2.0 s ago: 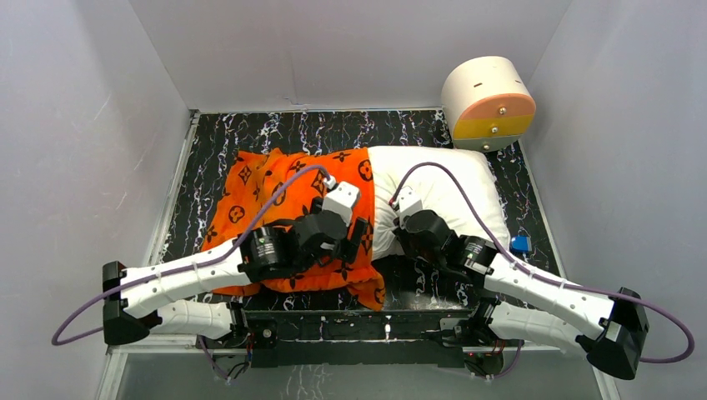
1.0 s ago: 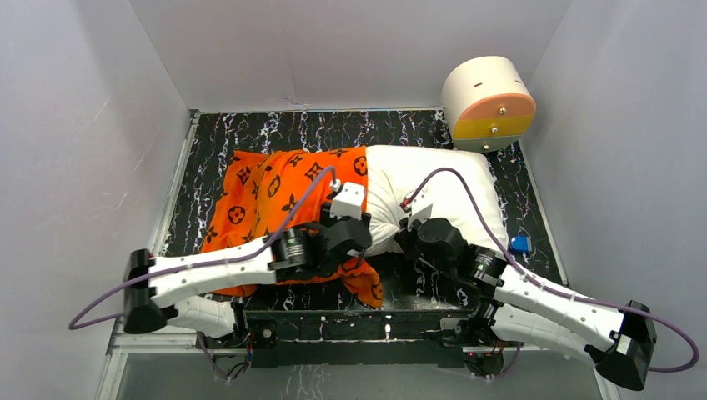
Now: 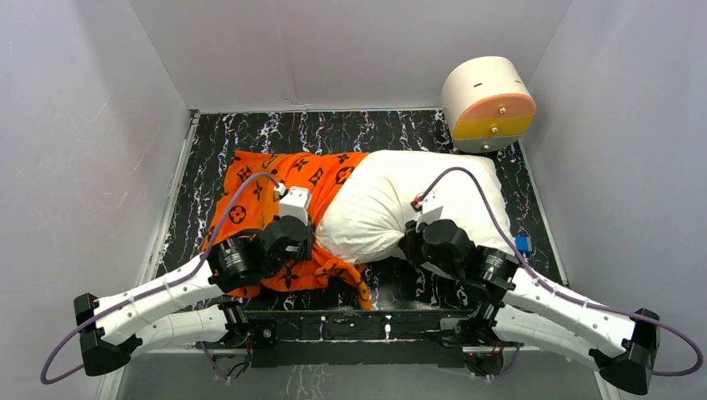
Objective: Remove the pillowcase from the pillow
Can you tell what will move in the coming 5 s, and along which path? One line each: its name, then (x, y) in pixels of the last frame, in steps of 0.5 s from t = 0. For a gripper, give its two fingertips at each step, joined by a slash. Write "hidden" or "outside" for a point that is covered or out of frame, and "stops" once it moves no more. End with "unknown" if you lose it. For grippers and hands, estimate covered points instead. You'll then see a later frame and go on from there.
orange patterned pillowcase: (281, 221) (281, 223) (285, 226) (286, 231) (286, 232) (284, 233) (282, 236) (274, 240) (276, 237) (275, 235) (271, 233)
white pillow: (391, 210) (392, 215) (390, 221) (389, 226) (390, 227) (389, 228) (387, 230) (378, 231) stops
robot's left gripper: (311, 236)/(314, 236) (312, 239)/(331, 246) (305, 205)/(340, 218) (325, 157)/(355, 162) (349, 166)/(349, 166) (346, 159)/(347, 159) (337, 158)/(337, 158) (329, 159)/(329, 159) (335, 156)/(335, 156) (296, 151)/(297, 151) (264, 150)/(290, 143)
robot's right gripper: (398, 241)/(402, 239) (369, 172)/(400, 163) (378, 197)/(386, 198) (379, 212)/(384, 213) (380, 206)/(397, 207) (377, 155)/(407, 157) (404, 172)/(404, 172) (379, 159)/(404, 159) (385, 185)/(385, 185) (403, 177)/(403, 177) (388, 163)/(403, 165)

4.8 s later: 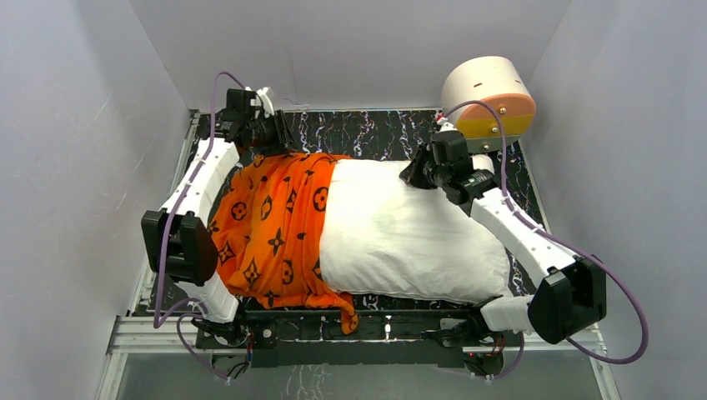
orange patterned pillowcase: (272, 233) (271, 232) (272, 231) (269, 228) (272, 204) (274, 196) (276, 194) (282, 187) (283, 187) (279, 194) (275, 200)
white pillow: (381, 229) (381, 227) (382, 223) (386, 221) (389, 210) (390, 206) (390, 206) (390, 209) (390, 210) (387, 214) (384, 218)
robot's left gripper: (290, 151)/(298, 148) (270, 154)/(293, 149) (302, 177)/(308, 178) (275, 168)/(282, 166) (250, 158)/(279, 154) (282, 232)/(301, 220) (308, 234)/(317, 230) (266, 225)/(267, 224) (273, 222)/(274, 222) (247, 172)/(282, 169) (283, 150)/(313, 145)
robot's right gripper: (403, 174)/(403, 174) (372, 167)/(395, 161) (342, 211)/(345, 206) (349, 198)/(349, 198) (350, 175)/(350, 175) (350, 172)/(350, 172) (351, 173)/(351, 173) (358, 176)/(358, 176) (344, 186)/(363, 176) (345, 210)/(353, 203) (343, 221)/(351, 213)

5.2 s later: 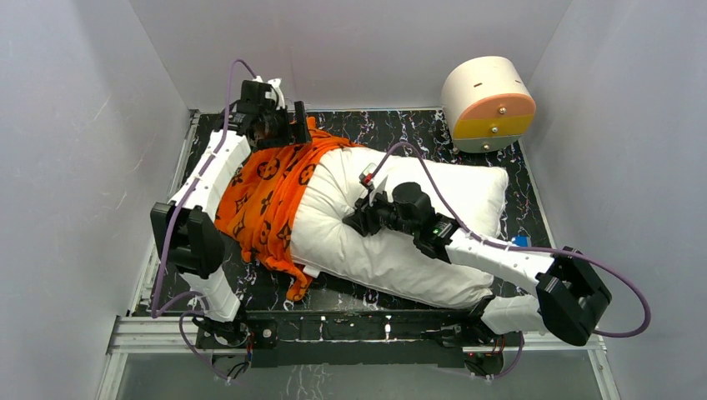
orange patterned pillowcase: (274, 200) (270, 206) (261, 214) (262, 215) (263, 218) (260, 229) (255, 238) (253, 238) (247, 236) (237, 229) (237, 222)
white pillow: (383, 219) (379, 222) (373, 222) (372, 221) (373, 222) (366, 216) (357, 209) (356, 211) (354, 216) stops
robot's left gripper: (283, 145)/(312, 141) (293, 155)/(294, 155) (247, 148)/(249, 146) (270, 121)/(293, 116) (306, 156)/(308, 156) (270, 155)/(270, 155) (266, 153)/(267, 153) (266, 152)/(267, 152) (269, 150)/(270, 150) (242, 148)/(242, 148) (278, 138)/(279, 138)
robot's right gripper: (343, 222)/(350, 214) (344, 228)/(352, 218) (344, 227)/(350, 222) (343, 228)/(350, 221) (348, 225)/(355, 220) (355, 224)/(361, 221) (345, 215)/(366, 204) (344, 130)/(373, 127) (406, 164)/(406, 164) (414, 173)/(414, 173) (384, 181)/(412, 176)

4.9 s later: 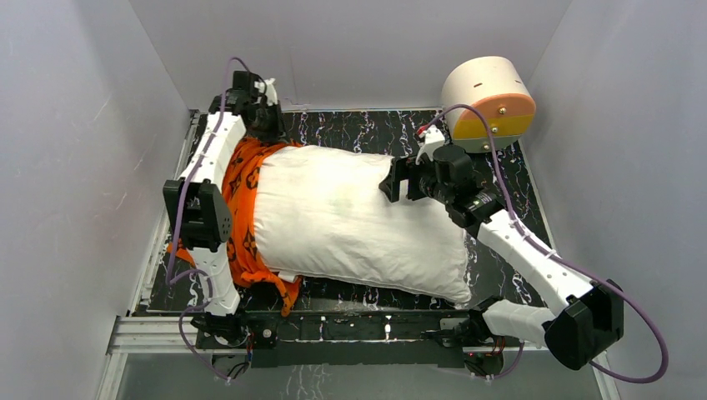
orange patterned pillowcase: (237, 224) (239, 217) (241, 211) (239, 212) (241, 211) (244, 209) (246, 203) (248, 203) (252, 205) (248, 207) (246, 210)
white pillow: (352, 219) (357, 219) (364, 217) (364, 217) (365, 215) (367, 212) (370, 208) (374, 208) (382, 211) stops
robot's left gripper: (288, 141)/(289, 141) (285, 137)/(286, 137) (231, 134)/(242, 124) (225, 148)/(251, 131) (223, 215)/(249, 193) (238, 232)/(263, 216) (261, 247)/(279, 232) (264, 230)/(265, 229) (240, 215)/(263, 204) (246, 201)/(272, 190) (268, 194)/(272, 192)
robot's right gripper: (380, 184)/(406, 177) (385, 189)/(385, 189) (400, 195)/(400, 195) (377, 178)/(398, 172) (328, 224)/(336, 211) (336, 206)/(336, 206) (338, 201)/(338, 201) (345, 202)/(345, 202) (365, 210)/(365, 210) (363, 221)/(363, 221) (363, 223)/(363, 223)

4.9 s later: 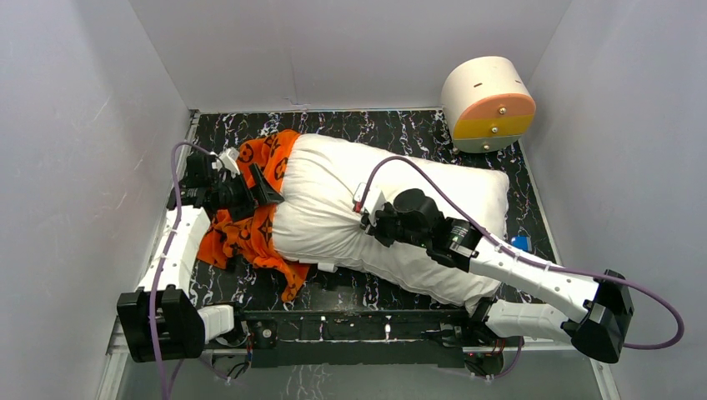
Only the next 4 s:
robot's left gripper: (262, 211)/(283, 198) (264, 192)/(265, 191) (227, 198)/(254, 187) (268, 163)/(283, 154) (232, 166)/(233, 166) (230, 202)/(245, 179) (221, 210)/(242, 187) (214, 240)/(233, 211) (231, 250)/(250, 222)
robot's right gripper: (362, 224)/(362, 224) (367, 223)/(367, 223) (368, 227)/(368, 227) (366, 230)/(366, 230) (369, 222)/(369, 222) (368, 194)/(368, 194) (335, 203)/(350, 183) (299, 248)/(300, 221) (302, 214)/(302, 214)

